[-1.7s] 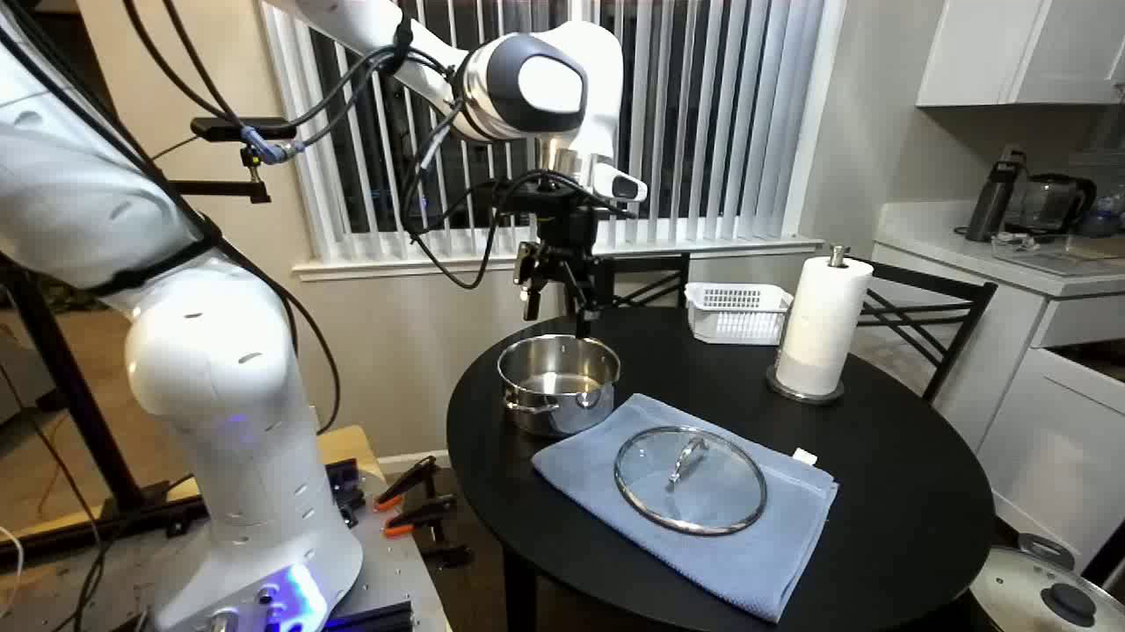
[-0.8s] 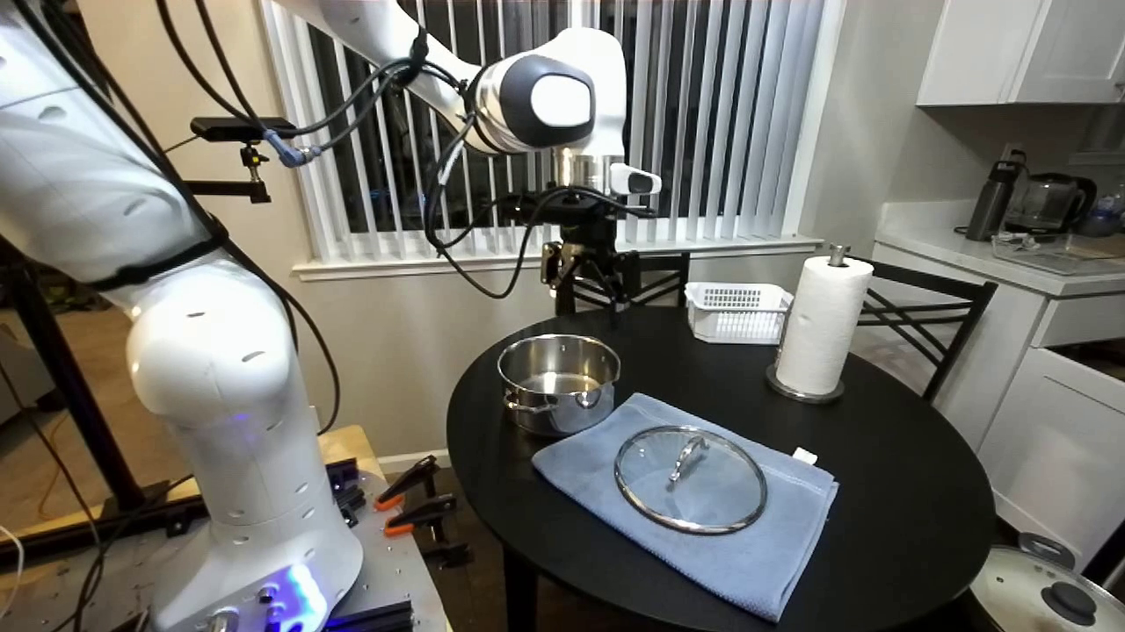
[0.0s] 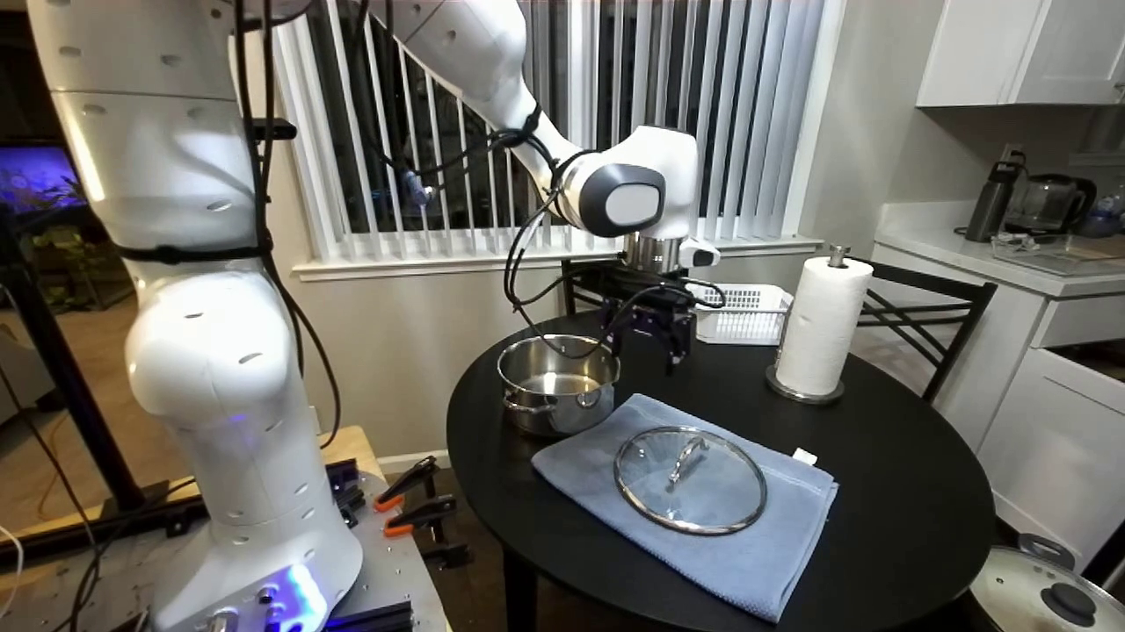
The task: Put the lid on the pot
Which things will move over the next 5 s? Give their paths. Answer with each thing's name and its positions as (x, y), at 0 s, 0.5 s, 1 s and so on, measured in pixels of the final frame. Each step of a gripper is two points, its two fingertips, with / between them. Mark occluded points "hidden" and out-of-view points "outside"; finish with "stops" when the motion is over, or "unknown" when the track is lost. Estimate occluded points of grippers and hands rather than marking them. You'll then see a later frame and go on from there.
gripper: (667, 374)/(619, 357) (672, 381)/(624, 363) (676, 390)/(628, 372) (699, 419)/(651, 400) (714, 441)/(666, 420) (725, 460)/(677, 435) (727, 462)/(680, 437) (728, 463)/(681, 438) (726, 466)/(680, 441) (721, 468)/(681, 446) (706, 463)/(689, 453)

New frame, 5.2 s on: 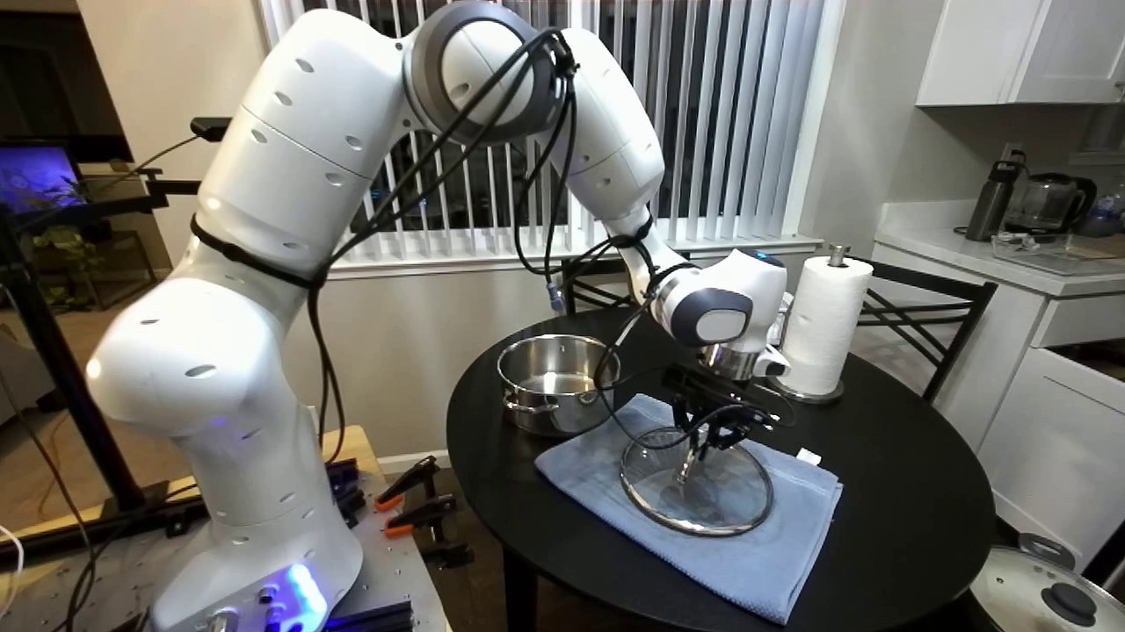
glass pot lid: (696, 479) (701, 454) (694, 415) (663, 360) (618, 343) (595, 342) (576, 343) (557, 344) (568, 350) (565, 358) (559, 360)
gripper: (701, 459)/(693, 454) (705, 440)/(700, 438) (695, 394)/(690, 393) (662, 338)/(657, 338) (616, 324)/(611, 324) (571, 321)/(566, 321) (551, 318)/(547, 318) (555, 326)/(552, 327) (569, 333)/(566, 334) (572, 344)/(568, 345) (558, 348)/(554, 348)

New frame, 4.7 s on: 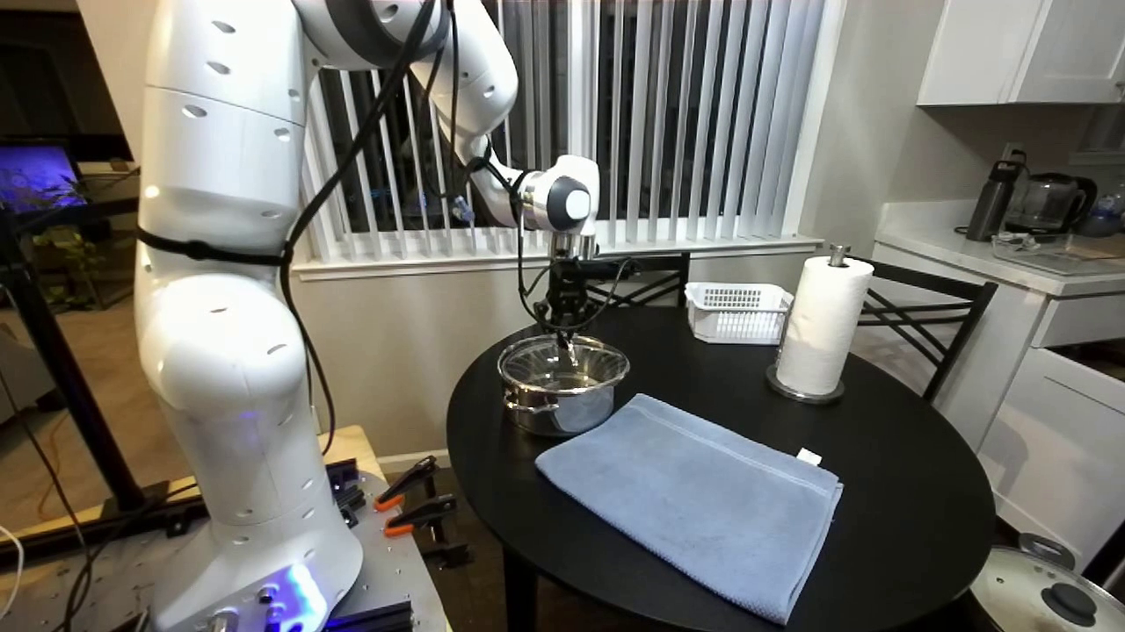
gripper: (566, 349)/(562, 350) (552, 344)/(548, 345) (551, 339)/(547, 339) (554, 338)/(547, 338) (570, 326)/(544, 329) (583, 317)/(545, 322) (585, 321)/(546, 322) (582, 325)/(542, 322) (573, 333)/(543, 329) (563, 337)/(551, 335) (561, 337)/(554, 335)

